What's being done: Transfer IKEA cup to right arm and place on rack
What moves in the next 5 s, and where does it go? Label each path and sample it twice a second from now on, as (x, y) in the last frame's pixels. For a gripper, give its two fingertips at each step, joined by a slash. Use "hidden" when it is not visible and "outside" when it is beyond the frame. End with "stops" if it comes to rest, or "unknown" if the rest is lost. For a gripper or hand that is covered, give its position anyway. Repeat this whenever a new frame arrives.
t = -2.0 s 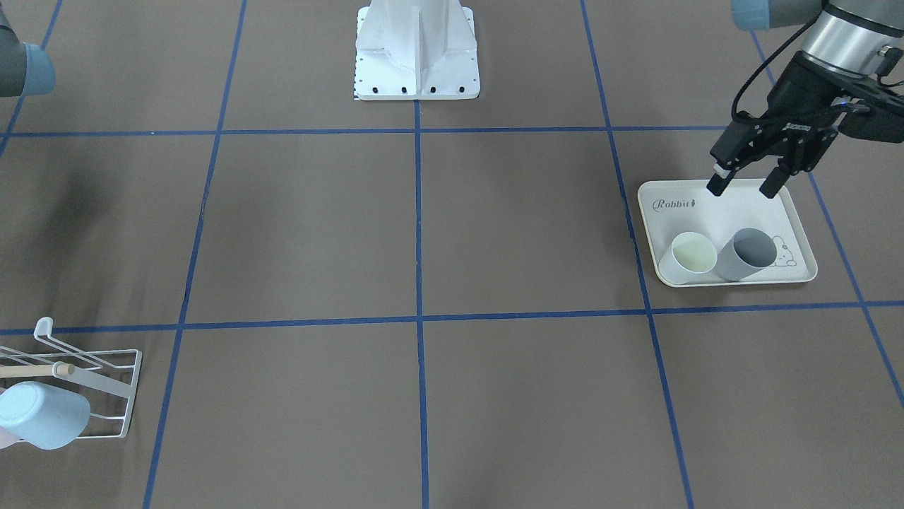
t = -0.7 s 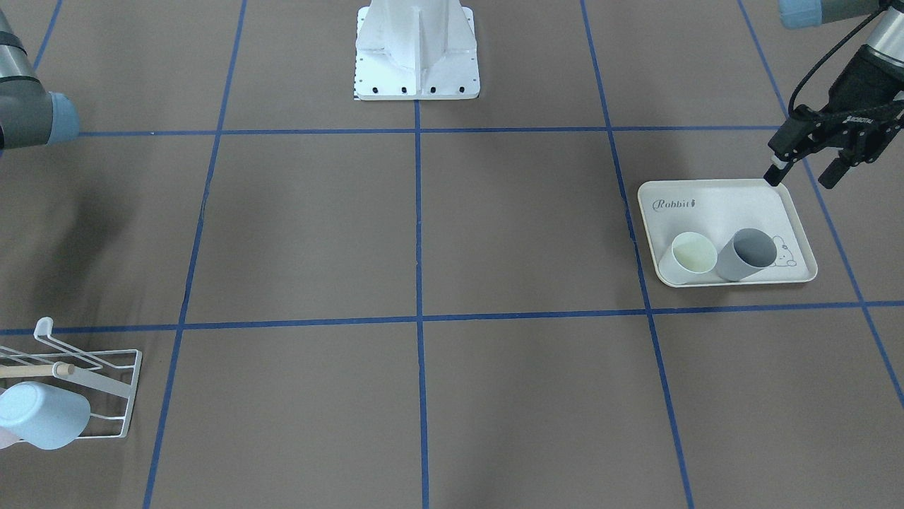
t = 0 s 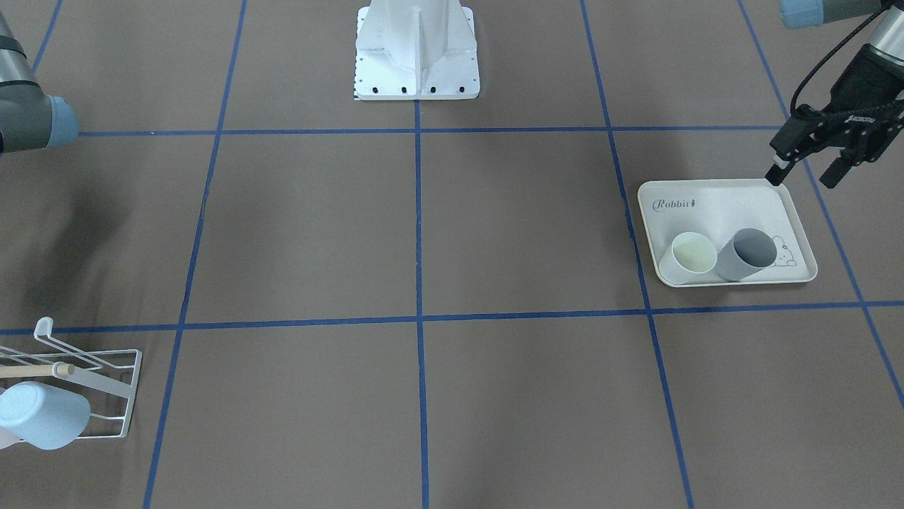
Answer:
robot's left gripper: (824, 185)/(772, 182) (824, 185)/(772, 183) (824, 185)/(773, 183) (825, 185)/(773, 182) (827, 182)/(777, 179) (831, 186)/(781, 185) (837, 194)/(788, 195) (828, 213)/(784, 218) (816, 231)/(774, 240) (801, 237)/(758, 246) (784, 252)/(754, 258)
robot's right gripper: outside outside outside outside outside outside outside (16, 190)/(2, 227) (92, 163)/(88, 208) (133, 148)/(129, 196) (142, 147)/(136, 195)

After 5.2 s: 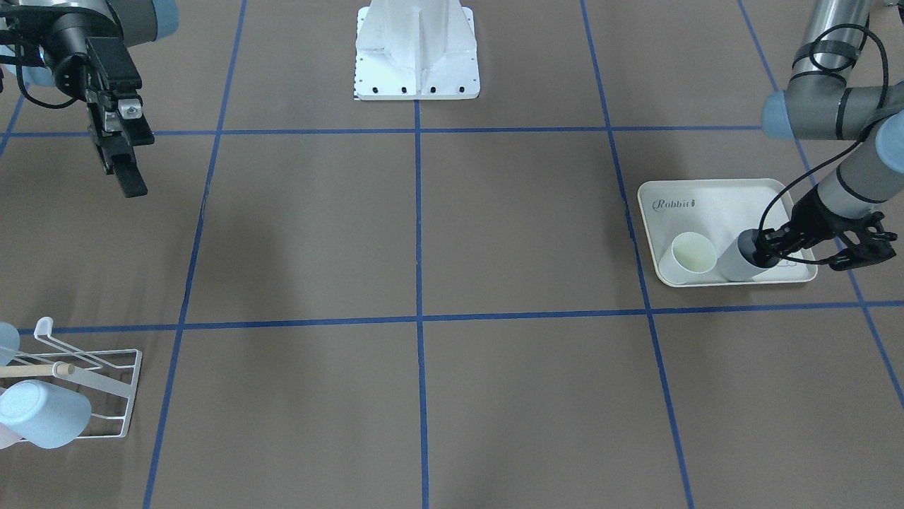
grey cup: (746, 255) (781, 249) (816, 243) (792, 244) (743, 247) (672, 231) (568, 185) (492, 152) (429, 125) (366, 98) (342, 91)
robot's left gripper: (779, 255)/(753, 260) (764, 245)/(763, 245) (822, 238)/(821, 239) (838, 258)/(837, 259) (777, 267)/(776, 267) (670, 242)/(669, 242) (568, 203)/(568, 203) (443, 139)/(443, 138) (396, 106)/(396, 105) (353, 106)/(354, 105) (328, 112)/(328, 111)
robot's right gripper: (145, 148)/(139, 196) (149, 146)/(142, 194) (170, 139)/(162, 187) (215, 119)/(211, 170) (243, 99)/(243, 153) (260, 89)/(262, 142) (263, 83)/(270, 134) (283, 70)/(293, 122) (289, 64)/(302, 115) (278, 73)/(292, 123) (267, 80)/(283, 130)

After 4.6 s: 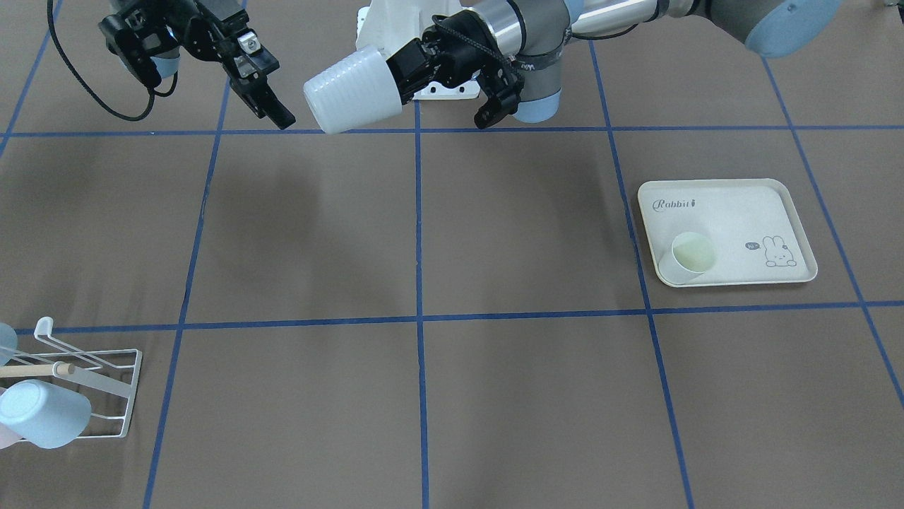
grey cup: (353, 92) (339, 91) (325, 91) (311, 91) (301, 90) (296, 89) stops
robot's left gripper: (346, 108)/(346, 107) (325, 112)/(325, 111) (319, 107)/(319, 106) (308, 106)/(308, 106) (298, 105)/(298, 104) (294, 103)/(294, 102) (290, 105)/(290, 104) (289, 106)/(289, 105) (288, 105)/(288, 104) (291, 110)/(290, 104) (303, 116)/(299, 90)
robot's right gripper: (275, 75)/(290, 125) (267, 80)/(282, 131) (268, 84)/(283, 133) (269, 84)/(284, 134) (270, 84)/(285, 134) (270, 86)/(285, 135) (271, 87)/(286, 136) (271, 87)/(286, 136) (274, 91)/(287, 135) (279, 101)/(289, 136) (278, 103)/(287, 137)

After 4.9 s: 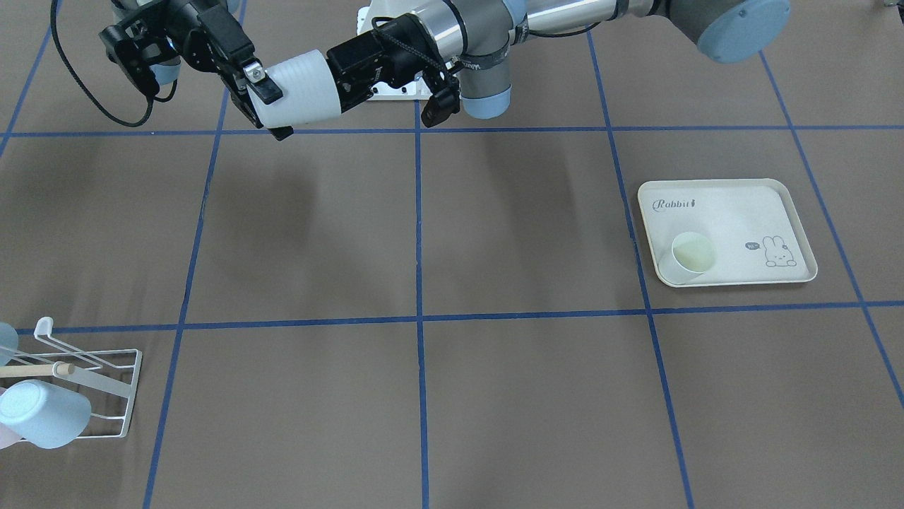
grey cup: (297, 91) (271, 106) (245, 122) (193, 159) (101, 228) (45, 269) hidden hidden hidden hidden hidden
robot's left gripper: (300, 115)/(297, 92) (306, 118)/(303, 91) (308, 119)/(305, 92) (310, 124)/(307, 95) (335, 149)/(322, 114) (359, 165)/(335, 127) (421, 181)/(393, 147) (509, 207)/(474, 181) (600, 230)/(561, 216) (630, 232)/(591, 221) (631, 232)/(592, 221)
robot's right gripper: (279, 103)/(288, 137) (271, 105)/(281, 138) (239, 117)/(251, 152) (166, 172)/(181, 204) (69, 255)/(74, 279) outside outside outside outside outside outside

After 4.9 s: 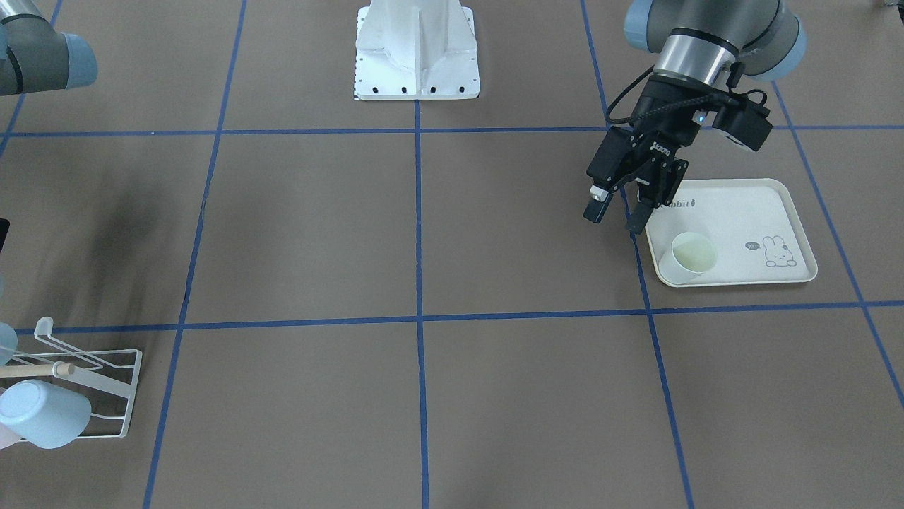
grey cup: hidden hidden (10, 317) (8, 321) (6, 328) (4, 334) (3, 336) stops

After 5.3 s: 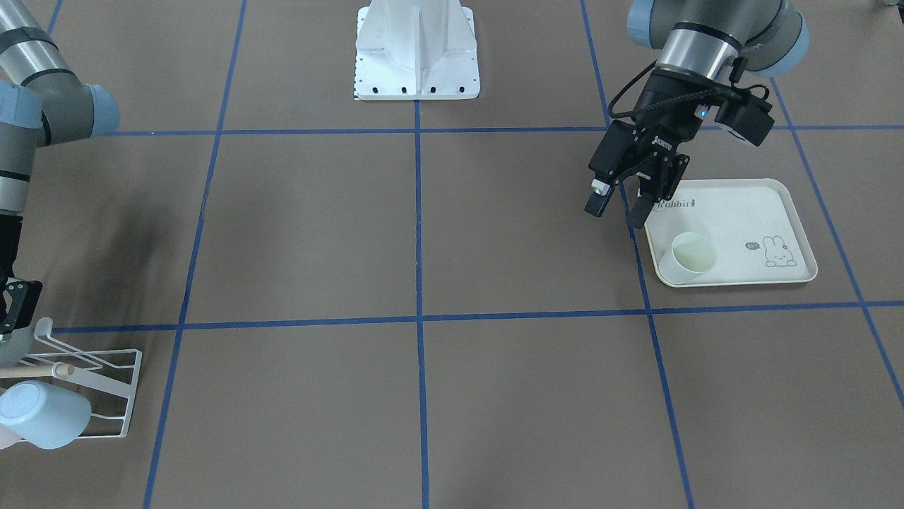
grey cup: (6, 344) (4, 344) (3, 345) (8, 344) (16, 342) (24, 340) stops
robot's left gripper: (631, 227)/(593, 215) (631, 226)/(592, 214) (630, 223)/(591, 210) (629, 221)/(591, 207) (628, 220)/(590, 206) (635, 219)/(597, 207) (685, 223)/(645, 213) (726, 211)/(685, 206) (740, 206)/(697, 209) (738, 238)/(695, 245) (744, 246)/(702, 253)
robot's right gripper: outside outside outside outside outside outside outside outside (16, 197)/(22, 230) (51, 174)/(61, 212) (59, 171)/(69, 210)

